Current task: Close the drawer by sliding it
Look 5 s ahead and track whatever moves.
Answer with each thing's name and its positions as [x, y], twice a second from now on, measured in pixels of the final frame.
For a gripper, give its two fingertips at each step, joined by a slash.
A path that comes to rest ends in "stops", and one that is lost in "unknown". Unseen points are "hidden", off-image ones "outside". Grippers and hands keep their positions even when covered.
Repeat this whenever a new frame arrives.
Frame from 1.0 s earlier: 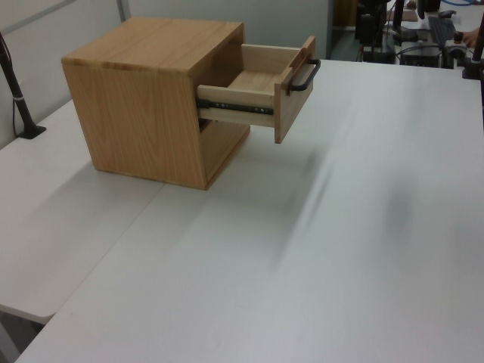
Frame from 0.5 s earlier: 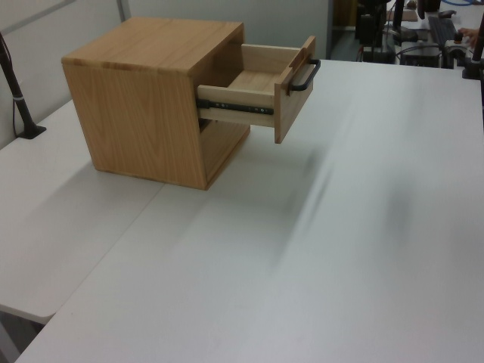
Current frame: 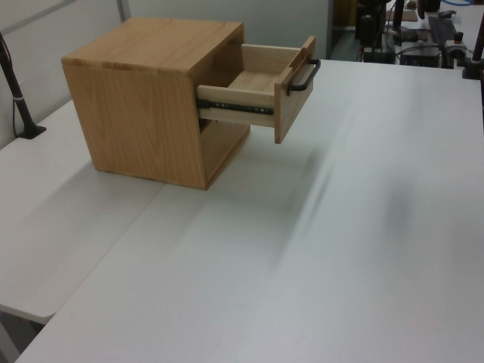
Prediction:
wooden drawer with black handle: [261, 87] [261, 87] [261, 87] [261, 87] [254, 86] [225, 83] [197, 80] [187, 79] stops
gripper: [376, 49]/[368, 62] [372, 63]/[371, 65] [361, 80]/[361, 80] [333, 96]/[333, 97] [313, 98]/[313, 98] [280, 92]/[280, 93] [243, 81]/[242, 81] [231, 78]/[231, 78] [245, 86]/[245, 86] [316, 83]/[315, 83] [364, 67]/[360, 73]

